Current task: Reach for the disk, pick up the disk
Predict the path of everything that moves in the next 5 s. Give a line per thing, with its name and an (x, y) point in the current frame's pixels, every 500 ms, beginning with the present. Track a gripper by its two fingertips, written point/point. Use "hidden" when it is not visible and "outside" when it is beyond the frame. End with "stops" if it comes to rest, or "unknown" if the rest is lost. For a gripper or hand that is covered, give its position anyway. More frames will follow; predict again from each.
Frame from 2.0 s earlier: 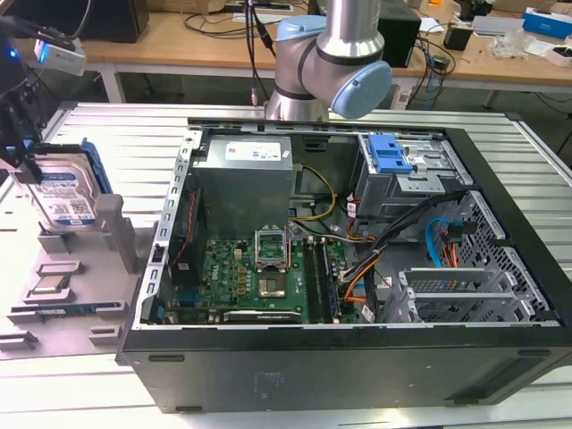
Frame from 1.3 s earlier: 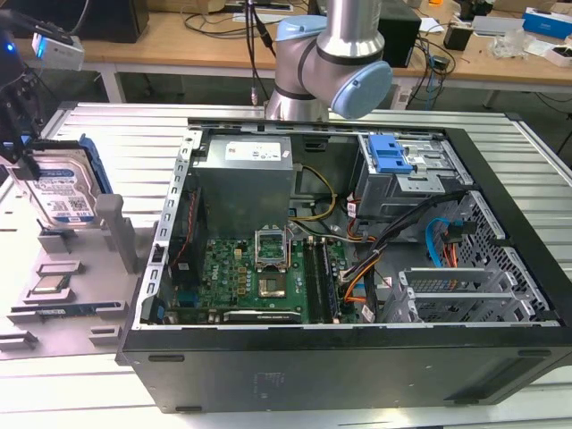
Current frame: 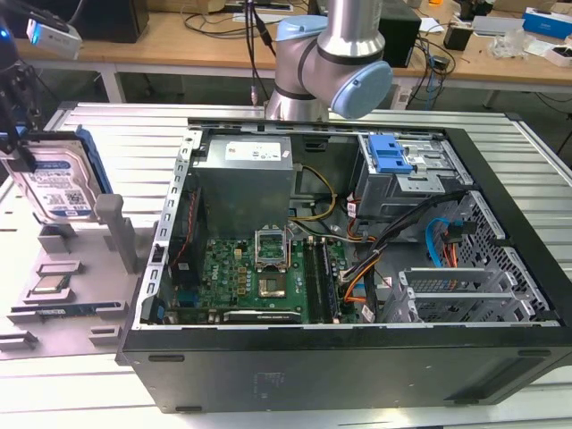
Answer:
hard disk in blue caddy: (59, 178) (55, 170) (51, 161) (46, 150) (43, 144) (41, 139) (39, 132) (35, 124) (32, 118) (30, 113) (28, 109)
black two-finger gripper: (25, 171)/(31, 159) (20, 161)/(26, 150) (14, 151)/(21, 140) (7, 139)/(15, 128) (4, 133)/(12, 122) (2, 128)/(9, 116) (0, 123)/(6, 112) outside outside outside outside

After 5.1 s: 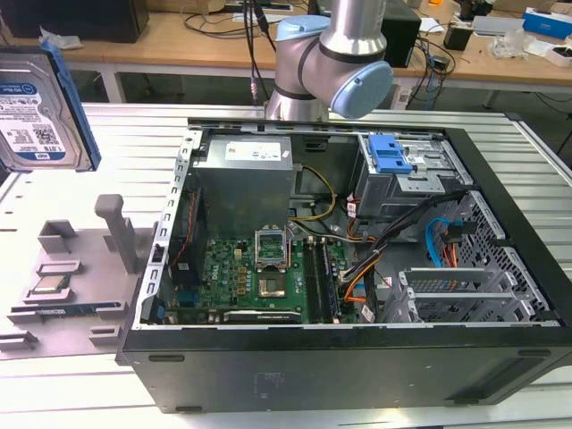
hard disk in blue caddy: (28, 108) (25, 101) (22, 93) (19, 85) (16, 77) (14, 70) (11, 64) (8, 55) (6, 46) (3, 38) (2, 32)

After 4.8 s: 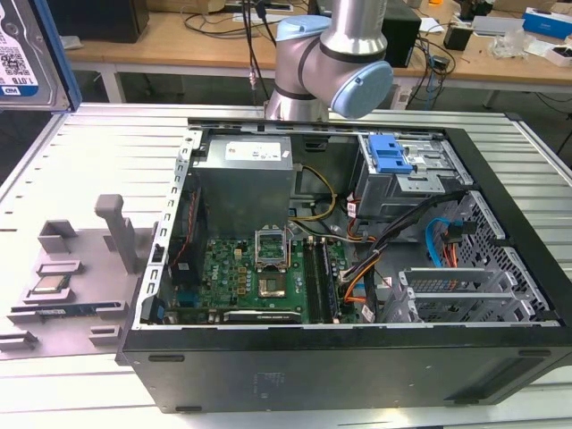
hard disk in blue caddy: (2, 32) (5, 32) (14, 33) (35, 34) (55, 35) (75, 36) (94, 36) (116, 37) (141, 37) (159, 38) (192, 39)
black two-finger gripper: outside outside outside outside outside (26, 8)/(34, 2) (47, 9)/(54, 2) (73, 10)/(79, 2) (101, 11)/(107, 3) (123, 12)/(128, 3) (159, 14)/(163, 4)

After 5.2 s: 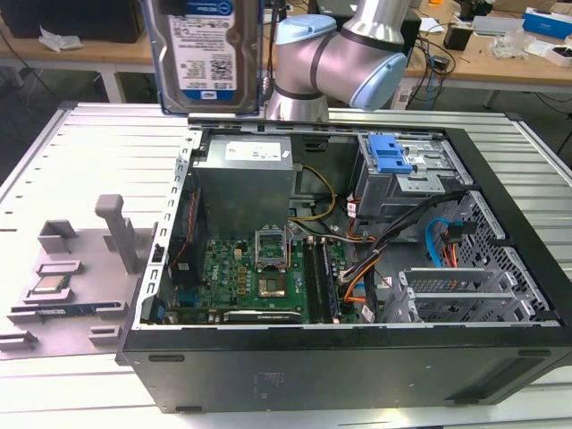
hard disk in blue caddy: (205, 39) (226, 40) (247, 42) (264, 45) (282, 48) (299, 51) (311, 58) (318, 68) (323, 76) (324, 82) (327, 90)
black two-finger gripper: (173, 14)/(177, 4) (197, 15)/(199, 6) (219, 17)/(220, 7) (239, 20)/(240, 10) (258, 22)/(259, 12) (278, 25)/(278, 15) (290, 34)/(290, 24) (297, 46)/(297, 35) (302, 55)/(301, 43) (303, 62)/(302, 50) (305, 71)/(304, 59)

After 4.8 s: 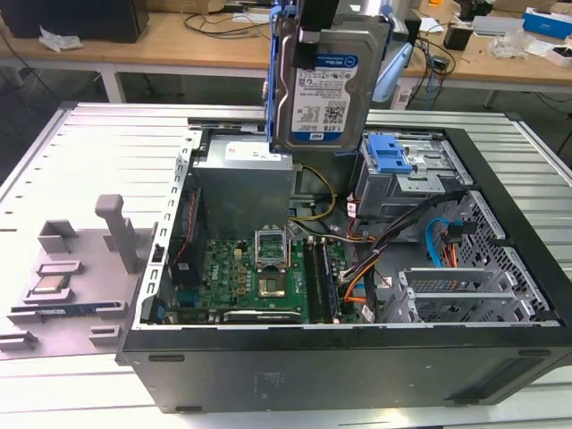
hard disk in blue caddy: (326, 88) (328, 94) (331, 100) (333, 106) (334, 112) (336, 118) (338, 124) (339, 130) (341, 136) (343, 141) (345, 148)
black two-finger gripper: (305, 68)/(304, 56) (306, 75)/(305, 62) (307, 81)/(306, 69) (308, 88)/(307, 76) (309, 94)/(309, 82) (311, 100)/(310, 88) (312, 106)/(311, 93) (313, 113)/(312, 99) (314, 119)/(313, 106) (316, 126)/(315, 112) (318, 133)/(317, 118)

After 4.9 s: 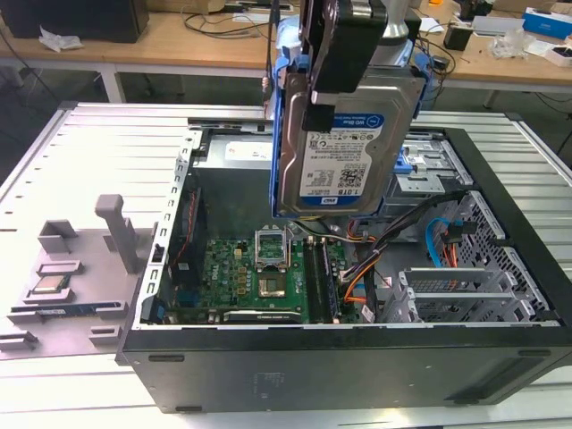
hard disk in blue caddy: (344, 146) (347, 155) (349, 165) (352, 174) (366, 185) (390, 194) (428, 196) (452, 197) (473, 198) (490, 206) (508, 213)
black two-finger gripper: (317, 131)/(316, 116) (320, 141)/(318, 126) (322, 152)/(321, 137) (324, 163)/(323, 147) (339, 175)/(336, 159) (365, 186)/(361, 169) (409, 188)/(404, 171) (437, 189)/(431, 172) (461, 191)/(454, 174) (482, 200)/(474, 183) (503, 208)/(495, 191)

